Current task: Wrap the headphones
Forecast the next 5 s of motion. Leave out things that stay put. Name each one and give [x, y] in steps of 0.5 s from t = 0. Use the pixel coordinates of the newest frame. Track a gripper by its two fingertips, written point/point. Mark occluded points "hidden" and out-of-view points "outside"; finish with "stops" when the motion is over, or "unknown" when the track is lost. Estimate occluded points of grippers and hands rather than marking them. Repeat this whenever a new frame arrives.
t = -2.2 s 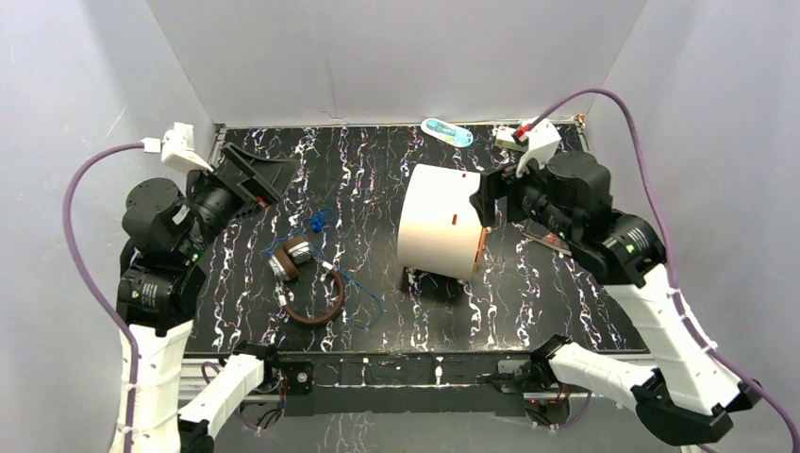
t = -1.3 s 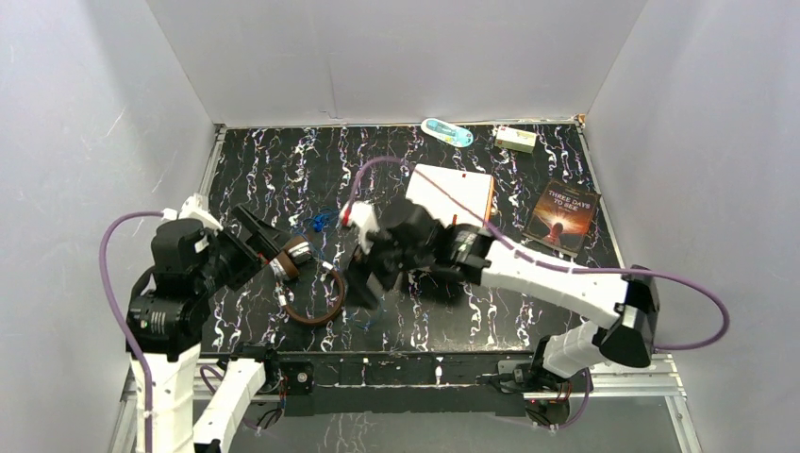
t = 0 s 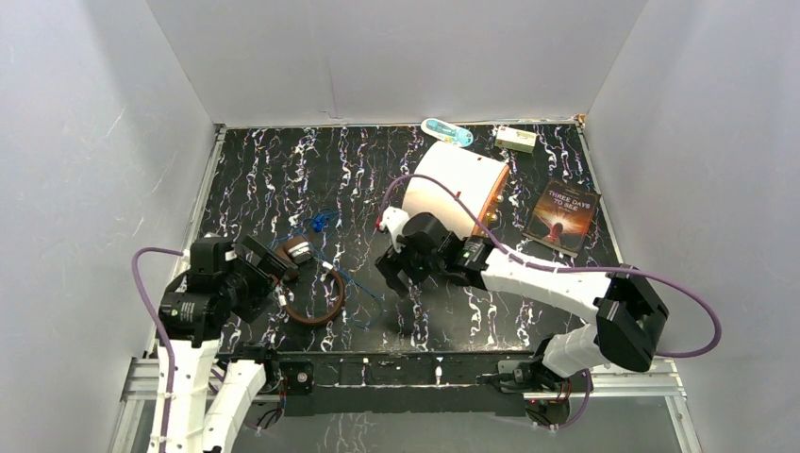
brown and silver headphones: [308, 279] [308, 279] [309, 269] [315, 225] [319, 210] [318, 216] [314, 226] [312, 225] [319, 208] [325, 203] [330, 205]
blue headphone cable: [338, 270] [338, 270] [339, 270] [346, 265] [346, 259] [346, 260] [347, 262] [348, 260] [349, 256] stops
robot's left gripper: [270, 300]/[294, 266] [247, 281]/[273, 246] [241, 290]/[270, 258] [243, 278]/[272, 249] [271, 266]/[295, 236] [288, 260]/[309, 236] [294, 253]/[308, 238] [293, 251]/[301, 244] [289, 225]/[297, 222] [298, 218]/[302, 212] [307, 227]/[310, 221]
robot's right gripper: [388, 284]/[410, 258] [333, 279]/[355, 262] [325, 284]/[340, 275] [337, 268]/[337, 268] [334, 234]/[335, 234] [331, 238]/[331, 238] [328, 247]/[329, 247] [324, 258]/[348, 263] [370, 250]/[397, 225] [368, 237]/[389, 212] [361, 214]/[380, 189]

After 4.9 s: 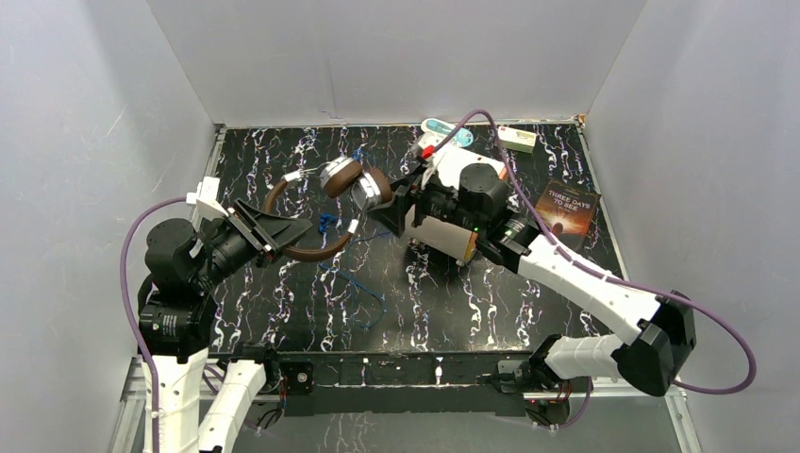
brown and silver headphones: [330, 205] [332, 205] [336, 206] [332, 209] [334, 218] [336, 228] [337, 236] [346, 243] [339, 245] [328, 238] [330, 151]
blue headphone cable: [352, 253] [356, 251] [357, 250] [357, 251] [356, 257] [355, 264] [356, 268] [360, 278] [359, 279] [354, 273] [358, 245]
robot's left gripper: [307, 228]/[310, 222] [309, 225]/[311, 219] [312, 225]/[314, 219] [315, 229]/[317, 223] [317, 233]/[321, 227] [323, 239]/[327, 233] [310, 247]/[320, 237] [292, 251]/[308, 238] [294, 251]/[302, 246] [294, 232]/[301, 225] [283, 148]/[285, 139]
robot's right gripper: [369, 209]/[388, 186] [408, 183]/[435, 164] [396, 217]/[409, 191] [400, 197]/[424, 178] [350, 282]/[345, 239] [339, 281]/[336, 264] [323, 273]/[323, 273] [315, 271]/[315, 271] [310, 280]/[310, 275] [375, 273]/[394, 234] [410, 232]/[434, 204]

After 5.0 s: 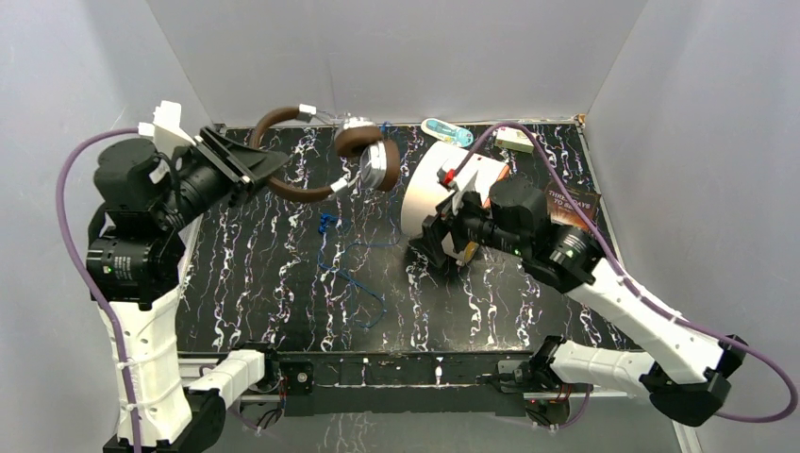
brown and silver headphones: [330, 153] [341, 114] [346, 108] [351, 145] [338, 215] [293, 184] [281, 137] [305, 104] [333, 126] [335, 130] [350, 221]
blue headphone cable: [358, 245] [367, 230] [380, 231] [394, 234] [407, 230] [392, 223] [370, 212] [356, 207] [365, 209] [368, 211] [388, 238]
robot's left gripper: [282, 164]/[286, 156] [288, 123]/[286, 114] [283, 117]/[277, 109] [299, 155]/[298, 154] [284, 194]/[291, 194] [237, 189]/[244, 184] [247, 146]/[248, 139] [278, 128]/[272, 121] [286, 139]/[278, 132] [282, 138]/[270, 134] [311, 250]/[309, 257]
robot's right gripper: [409, 240]/[435, 209] [400, 206]/[423, 175] [390, 204]/[404, 178] [425, 167]/[425, 167] [435, 150]/[436, 150] [391, 182]/[391, 182] [347, 201]/[347, 200] [333, 233]/[337, 225] [345, 241]/[350, 210] [346, 238]/[348, 222] [371, 160]/[371, 160]

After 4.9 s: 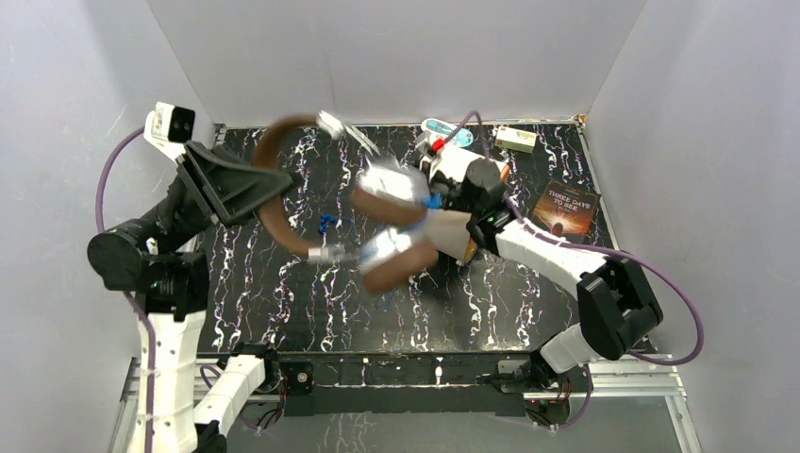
brown and silver headphones: [350, 205] [352, 292] [326, 242] [311, 171] [329, 113] [349, 149] [355, 164] [343, 202] [318, 201] [317, 157] [331, 147]
blue headphone cable: [390, 238] [380, 238] [368, 216] [354, 198] [354, 180] [366, 192] [372, 200] [372, 204] [360, 191] [351, 186] [356, 181]
robot's left gripper: [299, 176]/[290, 175] [320, 251]/[322, 255] [281, 226]/[291, 224] [257, 176]/[264, 169] [285, 127]/[284, 119] [293, 161]/[289, 155] [299, 159]/[295, 156] [305, 230]/[310, 233] [285, 237]/[295, 236] [264, 183]/[274, 179] [267, 144]/[272, 137]
robot's right gripper: [372, 205]/[373, 202] [380, 132]/[380, 132] [383, 144]/[383, 144] [341, 216]/[341, 216] [348, 232]/[349, 231] [327, 237]/[332, 213] [350, 215]/[350, 213] [386, 163]/[386, 163] [384, 136]/[384, 136] [373, 187]/[373, 187] [354, 262]/[354, 262]

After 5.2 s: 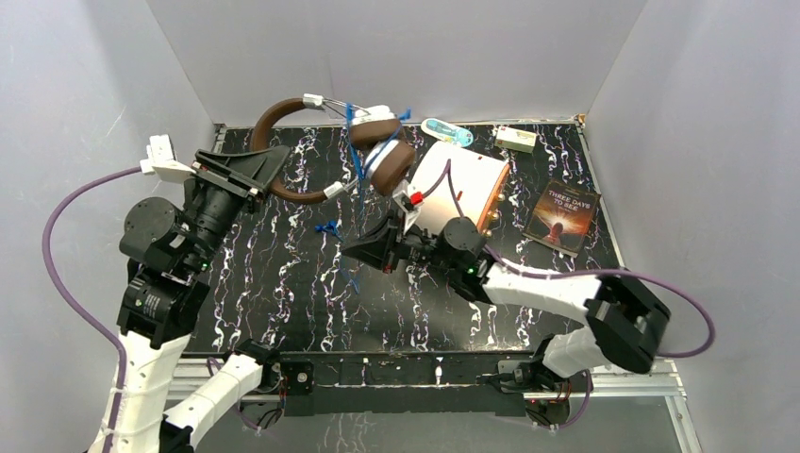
brown and silver headphones: [336, 148] [336, 213] [314, 273] [301, 225] [313, 164] [317, 148] [312, 197] [318, 271] [319, 274] [316, 250] [320, 209]
blue headphone cable: [359, 179] [366, 209] [351, 240] [359, 232] [339, 205] [342, 176] [333, 201] [347, 262] [354, 251] [353, 234] [353, 209]
robot's left gripper: [287, 152]/[287, 146] [307, 213]/[309, 215] [272, 245]/[281, 246] [246, 203]/[256, 201] [260, 139]/[267, 134] [255, 155]/[256, 151] [275, 162]/[275, 161] [273, 226]/[277, 228] [280, 244]/[288, 245] [268, 200]/[277, 199] [276, 168]/[285, 166]
robot's right gripper: [342, 247]/[342, 247] [328, 204]/[328, 204] [368, 157]/[368, 157] [348, 208]/[348, 208] [326, 257]/[326, 257] [315, 239]/[318, 231] [327, 216]/[327, 216] [354, 180]/[354, 180] [383, 152]/[383, 152] [389, 178]/[389, 178] [363, 208]/[363, 208]

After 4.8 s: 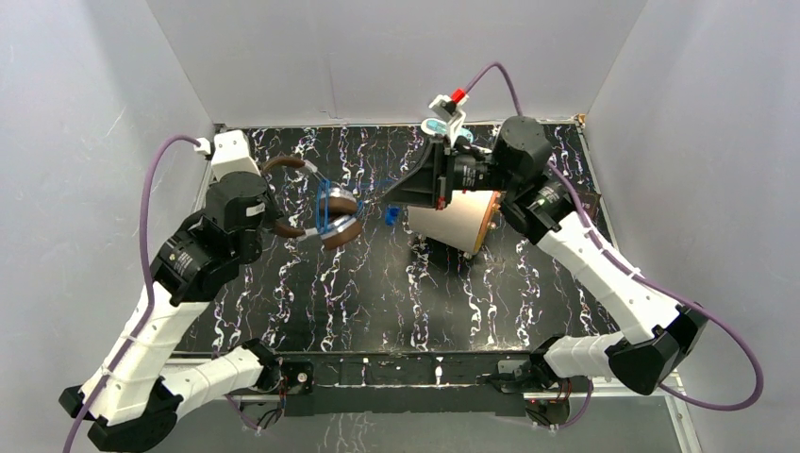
brown and silver headphones: [314, 203] [333, 223] [334, 258] [329, 238] [335, 204] [340, 168] [332, 188] [327, 200] [325, 200] [319, 194] [314, 200]
blue headphone cable: [348, 206] [366, 213] [365, 227] [365, 217] [359, 203] [362, 187] [357, 196] [350, 212] [343, 230] [339, 221] [350, 225]
robot's left gripper: [258, 189]/[266, 187] [290, 186]/[298, 185] [291, 230]/[298, 231] [278, 223]/[285, 221] [276, 195]/[281, 191] [289, 176]/[293, 171] [276, 194]/[279, 189] [271, 206]/[273, 201] [272, 203]/[275, 198] [267, 202]/[269, 197] [287, 212]/[289, 209]
robot's right gripper: [380, 197]/[380, 197] [374, 176]/[374, 176] [384, 133]/[384, 133] [393, 153]/[393, 153] [343, 212]/[343, 212] [356, 257]/[356, 257] [365, 249]/[365, 249] [366, 295]/[366, 295] [352, 321]/[352, 321] [360, 298]/[360, 298] [378, 253]/[378, 253]

